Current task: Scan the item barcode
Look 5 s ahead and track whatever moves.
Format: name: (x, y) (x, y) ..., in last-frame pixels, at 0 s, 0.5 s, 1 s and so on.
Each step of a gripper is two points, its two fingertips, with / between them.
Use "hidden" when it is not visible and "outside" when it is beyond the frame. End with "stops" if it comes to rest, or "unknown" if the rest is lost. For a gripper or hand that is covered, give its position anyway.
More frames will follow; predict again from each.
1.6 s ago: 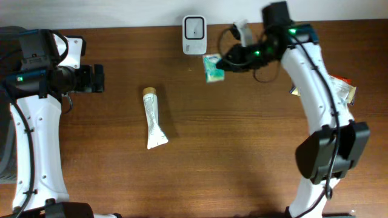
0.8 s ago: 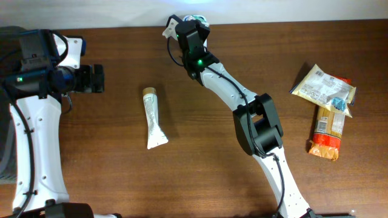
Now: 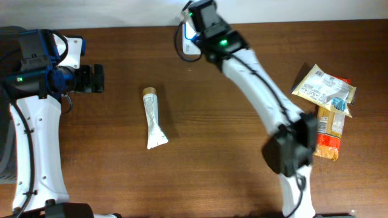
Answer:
white tube with gold cap: (154, 119) (154, 119) (154, 119) (155, 118) (167, 116) (196, 109) (196, 109) (195, 108) (196, 108) (199, 104) (202, 80)
robot's right gripper: (212, 26)/(212, 26) (293, 96)/(294, 96) (219, 81)/(242, 78) (151, 115)/(167, 110) (158, 119)/(158, 119) (180, 119)/(195, 107) (186, 112)/(208, 104) (195, 119)/(200, 118) (193, 116)/(203, 114) (194, 106)/(194, 106) (203, 77)/(203, 77)

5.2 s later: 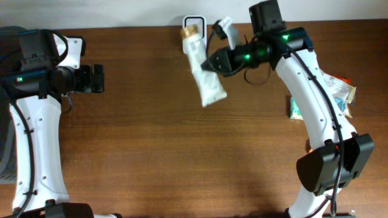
small teal tissue pack: (299, 108) (299, 108) (299, 108) (299, 108) hidden hidden (307, 110) stops
white tube with gold cap: (203, 67) (203, 15) (208, 19) (213, 31) (236, 47) (267, 84) (292, 113) stops
robot's right gripper: (203, 65)/(204, 65) (202, 14)/(202, 14) (208, 21)/(208, 20) (207, 30)/(207, 30) (254, 73)/(254, 73) (273, 112)/(299, 110) (274, 81)/(311, 72) (273, 69)/(311, 58) (276, 128)/(314, 119) (260, 135)/(291, 124) (258, 138)/(288, 128)

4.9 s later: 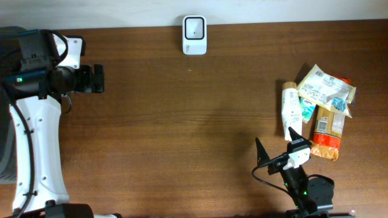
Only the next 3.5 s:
robot's left gripper: (69, 76)/(103, 76) (74, 85)/(108, 84) (88, 104)/(125, 109) (93, 130)/(128, 133) (85, 141)/(119, 138) stops

